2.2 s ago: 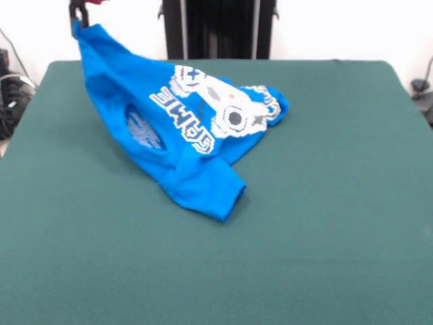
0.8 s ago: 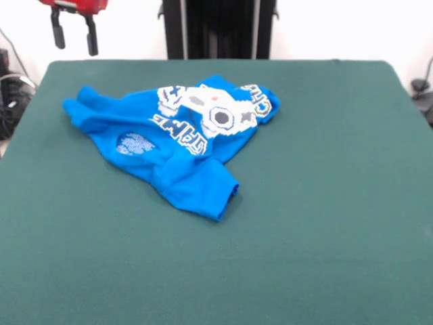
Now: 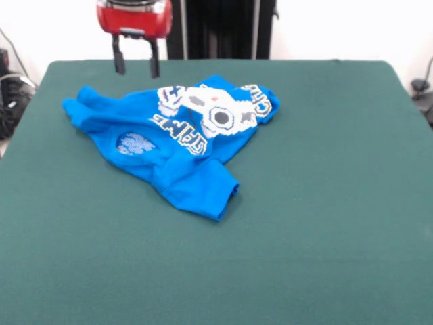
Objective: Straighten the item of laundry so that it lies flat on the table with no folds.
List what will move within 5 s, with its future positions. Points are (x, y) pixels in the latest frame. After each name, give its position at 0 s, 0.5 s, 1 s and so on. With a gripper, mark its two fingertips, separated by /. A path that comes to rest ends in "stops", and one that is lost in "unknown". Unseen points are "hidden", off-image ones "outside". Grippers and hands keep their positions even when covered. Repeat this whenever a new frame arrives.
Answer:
gripper: (155, 77)/(130, 74) (174, 93)/(150, 91) (182, 99)/(160, 97) (182, 100)/(159, 98) (182, 100)/(159, 98) (177, 102)/(155, 100) (160, 115)/(137, 112) (149, 124)/(125, 120) (148, 128)/(124, 125) (156, 134)/(132, 131) (172, 144)/(149, 142)

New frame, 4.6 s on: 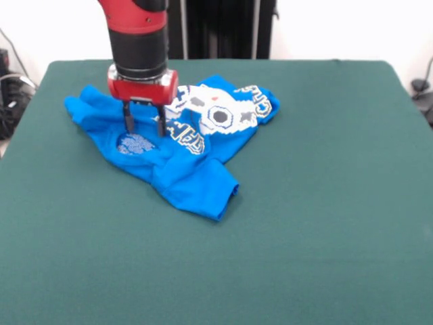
gripper: (158, 135)/(135, 132) (175, 145)/(151, 142) (170, 144)/(146, 141) (139, 128)/(115, 124) (118, 127)/(93, 121) (126, 129)/(102, 123) (144, 136)/(119, 132) (152, 143)/(129, 139) (161, 150)/(138, 146) (159, 152)/(136, 148) (153, 159)/(130, 155)

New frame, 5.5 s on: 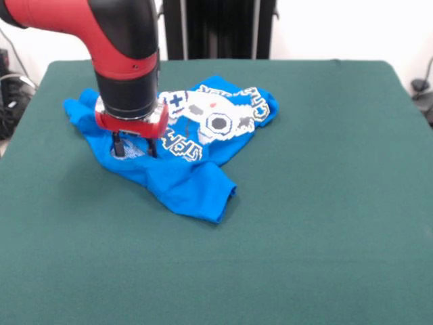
blue printed T-shirt: (176, 141) (168, 146) (164, 150) (160, 152) (155, 154) (151, 153) stops
gripper: (148, 163)/(125, 158) (141, 167)/(118, 162) (129, 171)/(105, 165) (128, 171)/(105, 165) (113, 170)/(90, 164) (80, 149)/(58, 142) (61, 140)/(38, 132) (51, 135)/(27, 126) (49, 129)/(24, 121) (57, 132)/(31, 124) (68, 141)/(42, 133)

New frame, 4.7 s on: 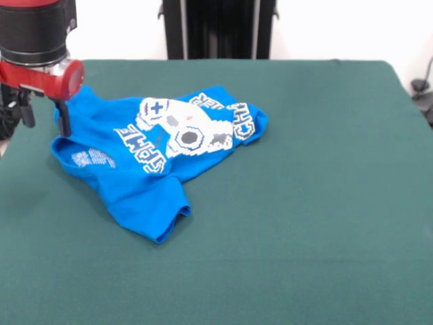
gripper: (61, 135)/(34, 127) (69, 142)/(42, 134) (72, 142)/(45, 135) (83, 144)/(56, 137) (92, 149)/(65, 142) (106, 159)/(79, 153) (113, 163)/(87, 157) (109, 161)/(83, 155) (105, 161)/(79, 155) (97, 166)/(70, 160) (83, 188)/(56, 181)

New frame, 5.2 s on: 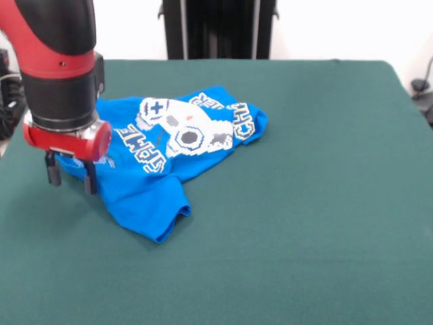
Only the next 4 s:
gripper: (88, 195)/(62, 188) (100, 198)/(74, 192) (90, 181)/(63, 175) (75, 160)/(46, 153) (88, 140)/(59, 132) (105, 123)/(77, 117) (115, 111)/(87, 105) (124, 97)/(95, 91) (113, 76)/(85, 70)

